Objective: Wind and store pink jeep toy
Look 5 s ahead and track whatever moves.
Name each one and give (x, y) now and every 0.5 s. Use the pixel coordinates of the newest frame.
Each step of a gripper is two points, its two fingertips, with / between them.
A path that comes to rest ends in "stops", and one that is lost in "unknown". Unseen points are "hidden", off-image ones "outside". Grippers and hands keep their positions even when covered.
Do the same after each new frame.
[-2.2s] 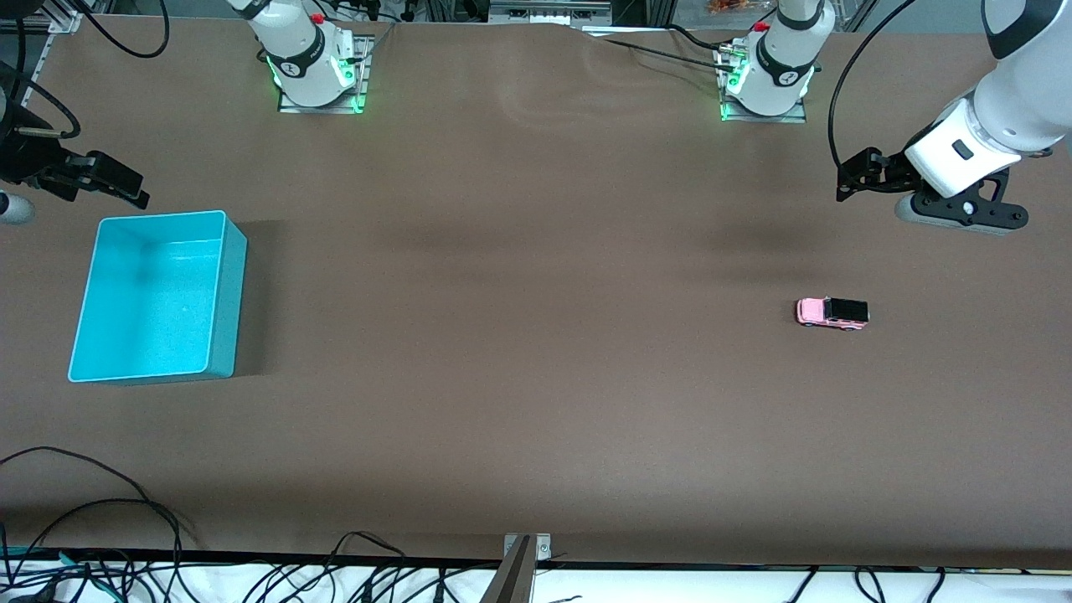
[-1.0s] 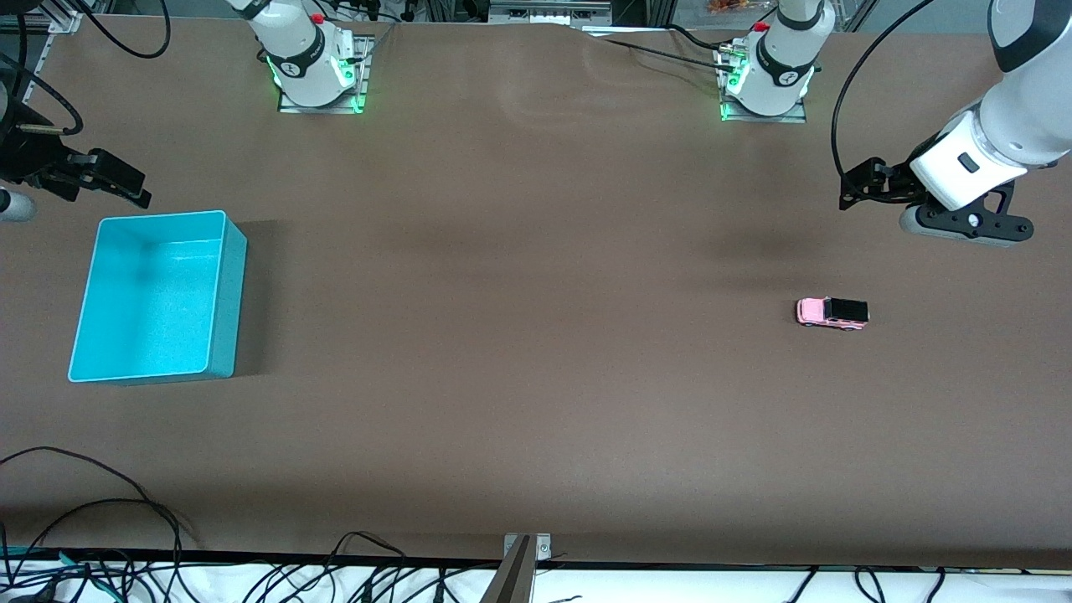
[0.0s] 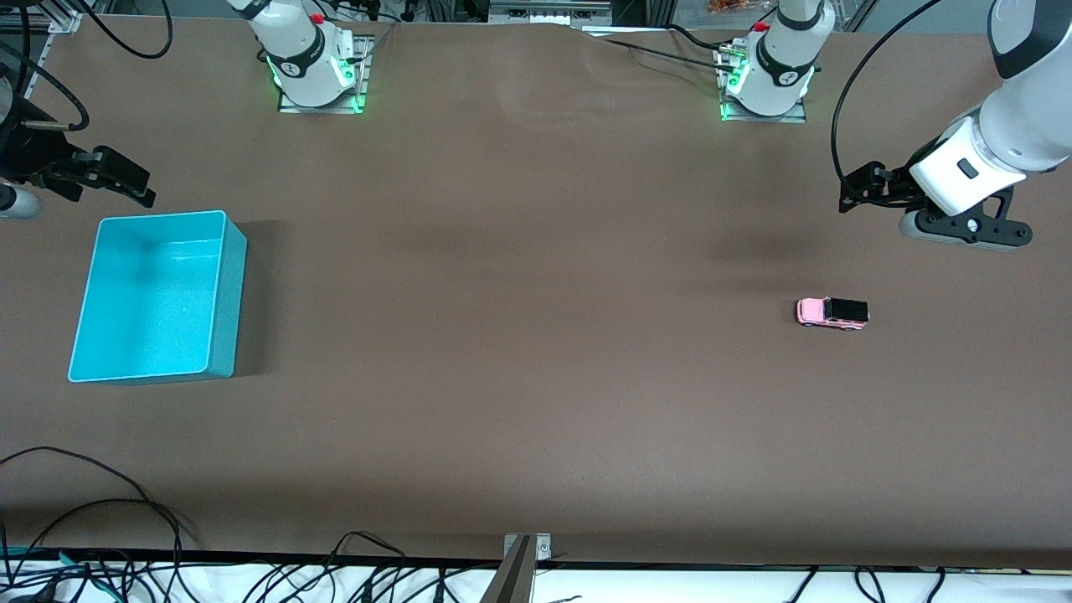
robot's left gripper: (840, 199)/(902, 208) (841, 199)/(903, 208) (840, 199)/(902, 208) (839, 200)/(901, 211) (850, 193)/(904, 226) (876, 208)/(917, 254) (882, 247)/(903, 297) (857, 273)/(866, 318) (840, 280)/(847, 323) (832, 288)/(837, 317) (832, 291)/(837, 314)

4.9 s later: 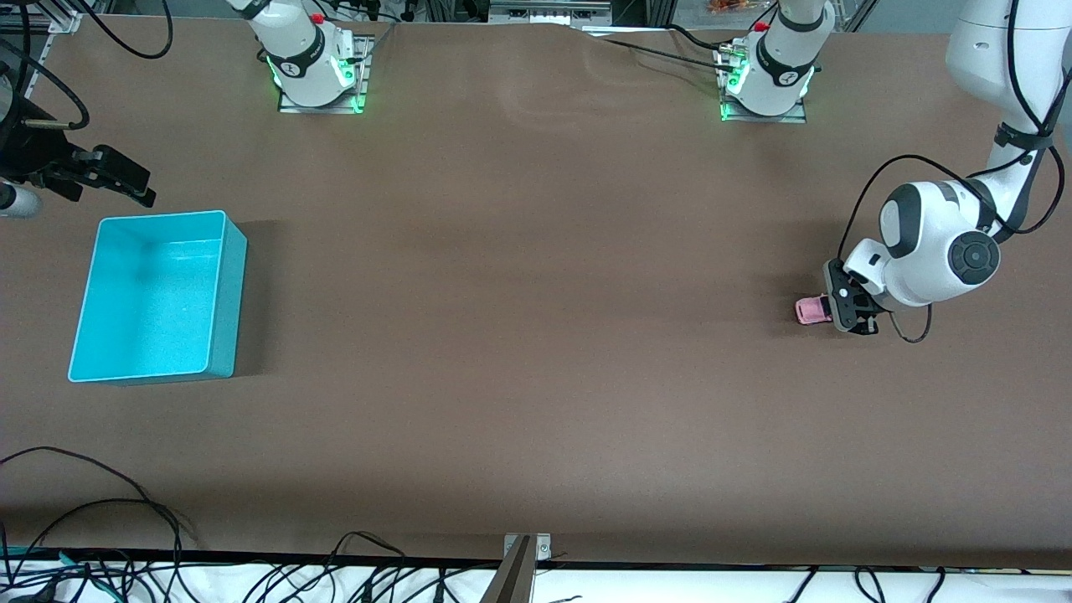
pink toy jeep with black roof: (831, 310) (831, 310) (849, 307) (886, 304) (920, 302) (936, 300) (952, 298) (924, 294) (865, 291) (805, 287) (675, 277)
robot's left gripper: (832, 291)/(837, 314) (832, 291)/(836, 314) (848, 290)/(851, 313) (890, 286)/(893, 308) (929, 285)/(932, 307) (942, 285)/(944, 307) (963, 281)/(965, 303) (970, 275)/(973, 307) (990, 271)/(996, 316) (983, 275)/(1000, 323) (966, 263)/(991, 312)

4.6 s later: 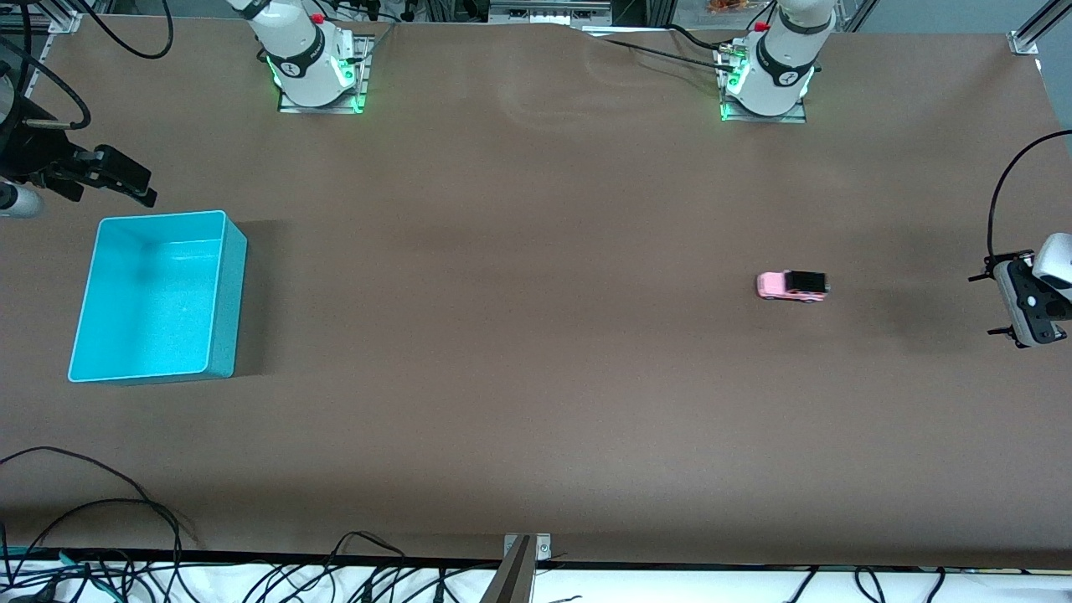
pink toy jeep with black roof: (792, 286) (643, 274) (479, 260) (355, 245) (265, 235) stops
robot's left gripper: (976, 275)/(995, 324) (966, 259)/(993, 307) (951, 227)/(990, 271) (955, 229)/(1006, 262) (959, 223)/(1017, 252) (946, 214)/(1010, 237) (891, 188)/(959, 199) (877, 170)/(946, 182) (872, 164)/(939, 175) (875, 166)/(941, 178) (888, 167)/(956, 178)
robot's right gripper: (83, 195)/(150, 200) (83, 195)/(150, 200) (90, 195)/(156, 199) (89, 194)/(156, 198) (89, 194)/(156, 198) (87, 198)/(152, 204) (97, 203)/(160, 213) (110, 200)/(171, 210) (166, 233)/(219, 242) (197, 225)/(245, 236) (213, 214)/(253, 232)

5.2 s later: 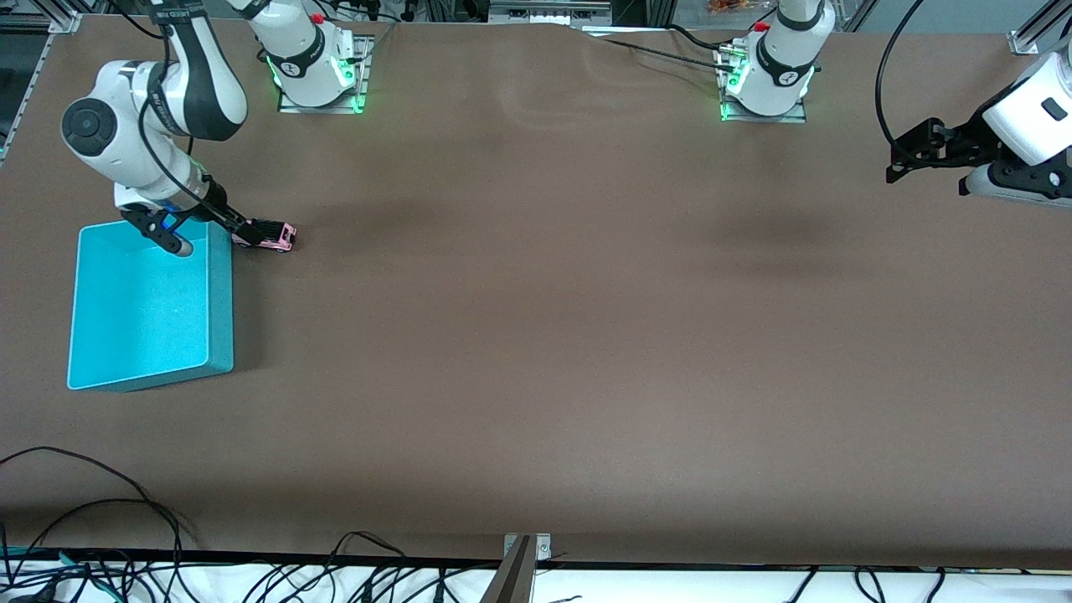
pink toy jeep with black roof: (265, 235) (265, 235) (265, 235) (265, 235) (264, 236) (260, 246) (245, 252) (197, 238) (173, 236) (161, 245) (159, 262)
robot's right gripper: (226, 215)/(258, 239) (246, 214)/(258, 249) (261, 213)/(262, 252) (270, 210)/(270, 248) (264, 219)/(263, 249) (261, 238)/(260, 259) (245, 245)/(251, 267) (194, 232)/(214, 248) (143, 223)/(170, 228) (146, 252)/(173, 253) (132, 277)/(158, 279)

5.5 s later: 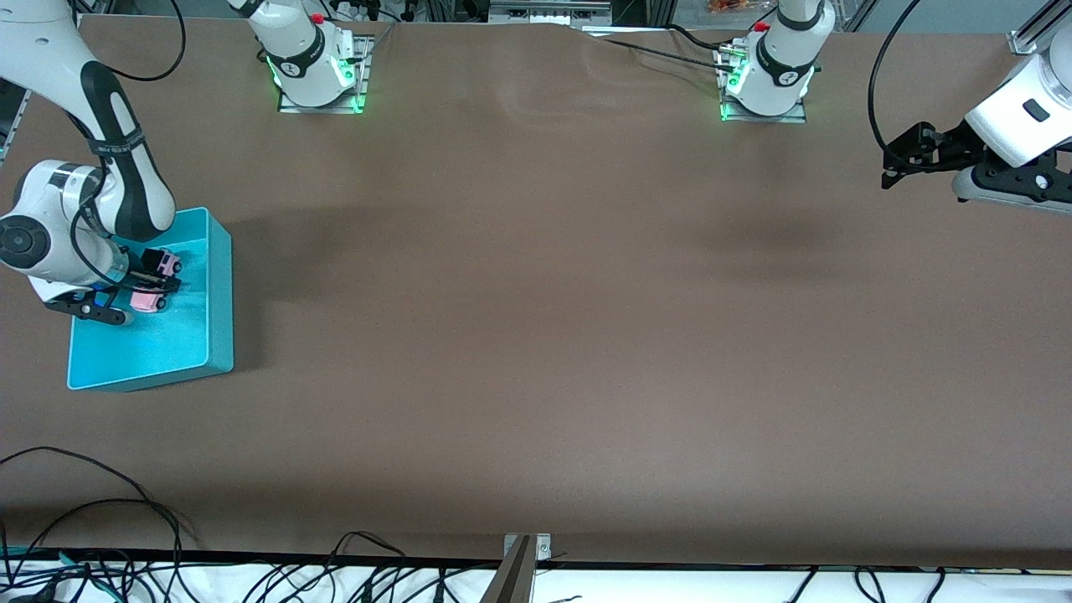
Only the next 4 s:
robot's right gripper: (136, 275)/(173, 285) (131, 263)/(177, 276) (77, 240)/(130, 257) (86, 223)/(136, 242) (79, 192)/(133, 207) (102, 193)/(162, 197) (111, 180)/(176, 183) (106, 177)/(171, 181) (97, 179)/(164, 182)

